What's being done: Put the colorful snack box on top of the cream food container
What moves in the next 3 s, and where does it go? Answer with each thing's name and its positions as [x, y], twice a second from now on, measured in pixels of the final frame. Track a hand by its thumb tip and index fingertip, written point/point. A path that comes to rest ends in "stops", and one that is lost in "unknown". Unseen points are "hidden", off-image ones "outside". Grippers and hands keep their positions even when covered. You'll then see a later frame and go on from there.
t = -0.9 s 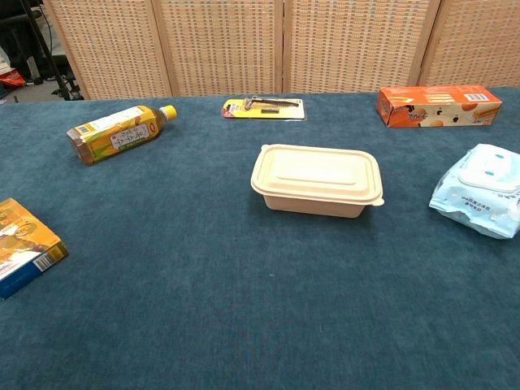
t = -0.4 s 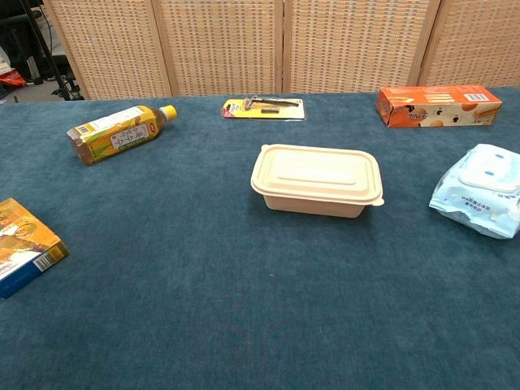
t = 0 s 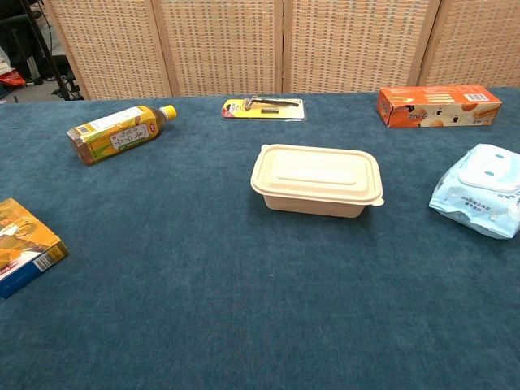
colorful snack box: [13, 246] [13, 246] [11, 249] [89, 155] [206, 114] [303, 140] [316, 155]
five-fingered robot hand: outside [0, 264]/[33, 206] [0, 272]/[51, 228] [74, 183]/[121, 126] [191, 143]/[236, 80] [289, 165]/[336, 108] [297, 149]/[350, 77]

